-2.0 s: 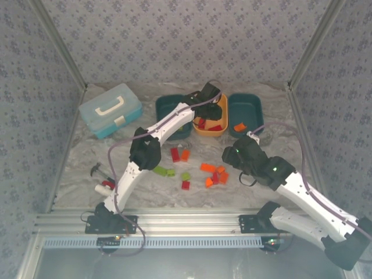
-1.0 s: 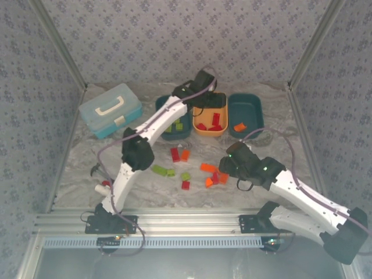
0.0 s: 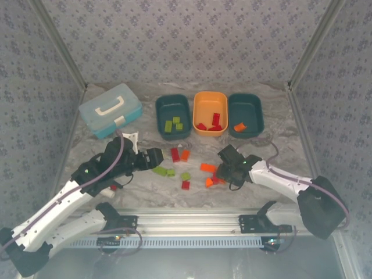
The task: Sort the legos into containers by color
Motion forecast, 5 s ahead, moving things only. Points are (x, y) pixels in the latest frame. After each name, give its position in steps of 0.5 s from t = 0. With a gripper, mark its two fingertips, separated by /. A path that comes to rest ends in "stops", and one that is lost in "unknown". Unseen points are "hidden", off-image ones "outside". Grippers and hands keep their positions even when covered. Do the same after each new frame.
orange lego brick: (224, 178) (223, 179) (232, 157) (241, 124) (239, 116) (235, 120) stops
robot's left gripper: (148, 157)/(162, 154) (149, 158)/(163, 155) (162, 169)/(174, 165) (180, 143)/(192, 137) (183, 135)/(195, 129) (182, 135)/(194, 129) (170, 149)/(182, 144) (155, 170)/(165, 164) stops
robot's right gripper: (220, 175)/(231, 179) (219, 175)/(228, 178) (227, 172)/(232, 174) (241, 120)/(246, 123) (238, 112)/(242, 114) (234, 115)/(242, 119) (219, 120)/(231, 124) (216, 182)/(228, 182) (212, 177)/(222, 178) (210, 174)/(220, 175) (213, 175)/(222, 177)

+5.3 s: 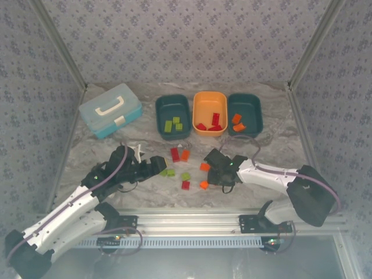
long green lego brick: (159, 170) (159, 170) (159, 170) (159, 170) (159, 170) (159, 170) (159, 170) (161, 165) (165, 137) (168, 114) (168, 115)
robot's left gripper: (155, 170)/(166, 164) (160, 168)/(171, 161) (171, 128)/(180, 118) (173, 124)/(181, 113) (153, 143)/(164, 131) (146, 173)/(160, 163) (153, 177)/(164, 169) (157, 173)/(162, 170) (161, 120)/(165, 116) (164, 116)/(169, 113) (164, 117)/(170, 114)
robot's right gripper: (212, 179)/(221, 180) (214, 172)/(218, 173) (204, 111)/(208, 112) (202, 115)/(208, 116) (198, 106)/(209, 109) (190, 175)/(203, 169) (195, 175)/(209, 168) (196, 174)/(210, 168) (201, 161)/(216, 159) (195, 135)/(210, 136) (206, 150)/(221, 152)

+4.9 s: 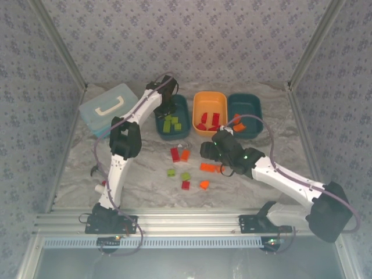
small orange lego brick: (220, 169) (220, 169) (220, 169) (220, 169) hidden hidden hidden hidden (248, 123) stops
robot's left gripper: (163, 117)/(169, 114) (163, 114)/(173, 108) (155, 131)/(174, 124) (149, 155)/(166, 148) (150, 155)/(167, 149) (170, 145)/(185, 138) (187, 132)/(200, 124) (187, 132)/(200, 125) (174, 133)/(187, 125) (148, 155)/(161, 148) (147, 158)/(161, 151)
robot's right gripper: (204, 148)/(219, 150) (212, 153)/(227, 156) (221, 161)/(234, 167) (216, 163)/(225, 172) (218, 166)/(221, 170) (237, 126)/(240, 129) (247, 120)/(251, 122) (245, 118)/(252, 122) (226, 112)/(242, 117) (200, 193)/(220, 184) (200, 189)/(214, 183)

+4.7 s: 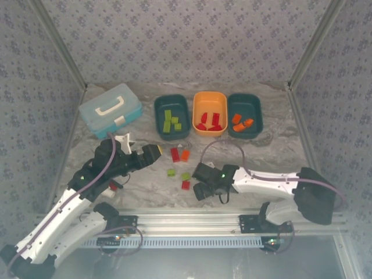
robot's left gripper: (148, 158)/(161, 150) (147, 158)/(161, 151) (149, 159)/(162, 151) (174, 152)/(187, 144) (191, 138)/(203, 129) (196, 131)/(208, 123) (186, 136)/(199, 128) (148, 153)/(163, 146) (146, 159)/(161, 151) stops
robot's right gripper: (200, 192)/(218, 185) (201, 188)/(213, 183) (203, 184)/(209, 181) (228, 127)/(235, 128) (244, 108)/(250, 111) (242, 111)/(251, 116) (228, 106)/(243, 111) (203, 164)/(224, 163) (198, 166)/(218, 168) (199, 165)/(214, 167) (201, 165)/(213, 167)

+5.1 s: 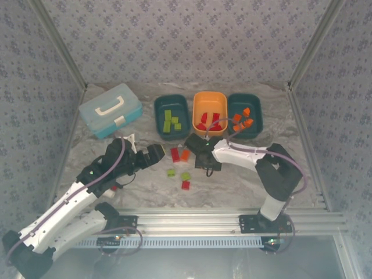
long orange lego brick: hidden (238, 117) (236, 110) (237, 108) (238, 109) (238, 109) (238, 109) (238, 109) (238, 109) (238, 109) hidden
robot's left gripper: (148, 159)/(163, 151) (184, 130)/(198, 121) (196, 119)/(209, 111) (196, 120)/(210, 112) (176, 128)/(190, 119) (141, 165)/(155, 156) (137, 171)/(151, 162) (137, 171)/(151, 162) (138, 170)/(152, 160) (161, 139)/(174, 127) (169, 132)/(182, 121)
robot's right gripper: (203, 163)/(215, 165) (233, 109)/(244, 114) (234, 103)/(242, 110) (232, 100)/(243, 110) (208, 112)/(223, 117) (187, 177)/(201, 174) (179, 186)/(194, 183) (183, 184)/(191, 183) (188, 180)/(194, 179) (205, 111)/(211, 113) (210, 104)/(216, 107)

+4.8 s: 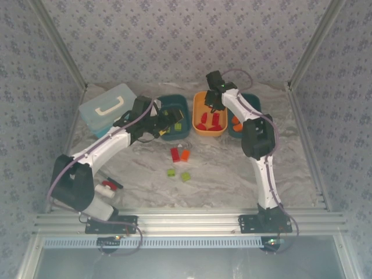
square green lego brick: (171, 173) (171, 173) (171, 173) hidden hidden hidden hidden (179, 113) stops
robot's left gripper: (168, 129)/(181, 118) (169, 132)/(182, 121) (159, 164)/(176, 160) (161, 175)/(177, 173) (166, 174)/(173, 174) (164, 148)/(171, 147) (177, 110)/(182, 109) (173, 113)/(182, 111) (167, 108)/(181, 105) (139, 146)/(153, 140) (131, 160)/(144, 153)
robot's right gripper: (210, 103)/(215, 105) (208, 106)/(216, 108) (195, 116)/(210, 117) (199, 168)/(213, 166) (198, 169)/(211, 168) (190, 164)/(204, 163) (187, 141)/(201, 143) (189, 144)/(202, 145) (184, 151)/(199, 152) (182, 152)/(195, 154) (181, 148)/(192, 152)

